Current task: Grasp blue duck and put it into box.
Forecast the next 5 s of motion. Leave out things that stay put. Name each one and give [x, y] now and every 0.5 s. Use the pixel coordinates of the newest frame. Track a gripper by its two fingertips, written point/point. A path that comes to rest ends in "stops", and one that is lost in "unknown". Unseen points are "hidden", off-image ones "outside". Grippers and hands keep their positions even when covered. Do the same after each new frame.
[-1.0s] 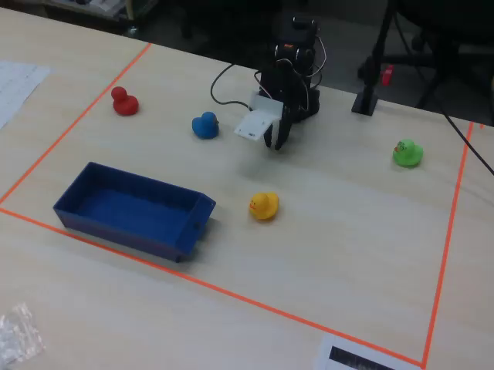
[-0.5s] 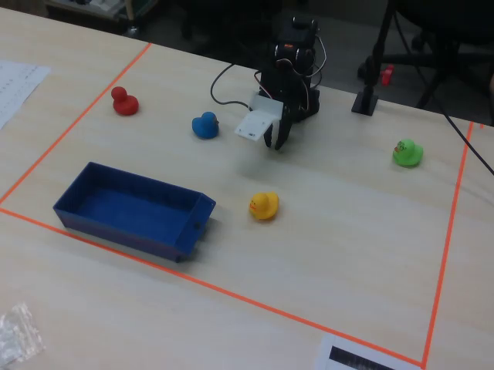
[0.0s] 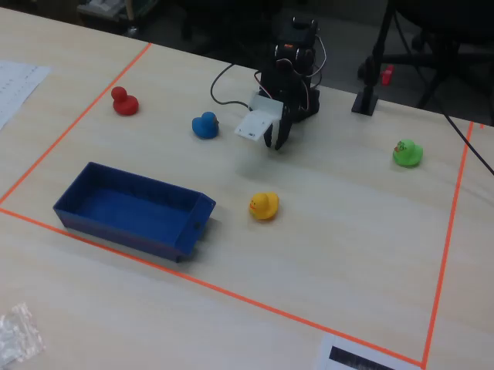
blue rubber duck: [205, 126] [205, 126] [205, 126] [205, 126] [205, 126] [205, 126] [205, 126] [204, 124] [201, 122] [179, 109] [152, 128]
black robot gripper: [269, 147]/[277, 150] [269, 147]/[277, 150] [235, 126]/[245, 135] [202, 105]/[213, 120] [169, 84]/[181, 106] [176, 95]/[190, 118] [184, 106]/[200, 131] [191, 112]/[205, 134] [199, 116]/[208, 129] [182, 107]/[188, 118] [157, 127]/[161, 138]

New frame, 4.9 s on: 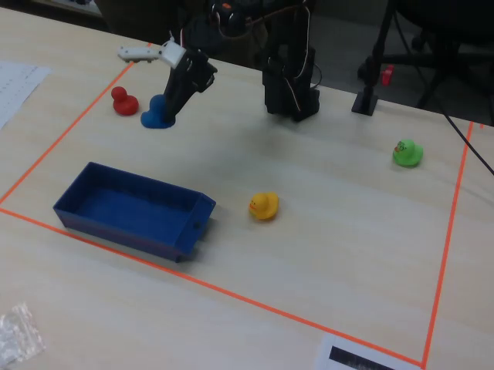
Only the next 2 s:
blue rubber duck: [157, 113] [130, 185] [164, 232] stops
black robot gripper: [162, 113]/[166, 123] [136, 183]/[140, 194] [159, 161]/[169, 171] [233, 139]/[238, 141] [254, 144]/[259, 146]

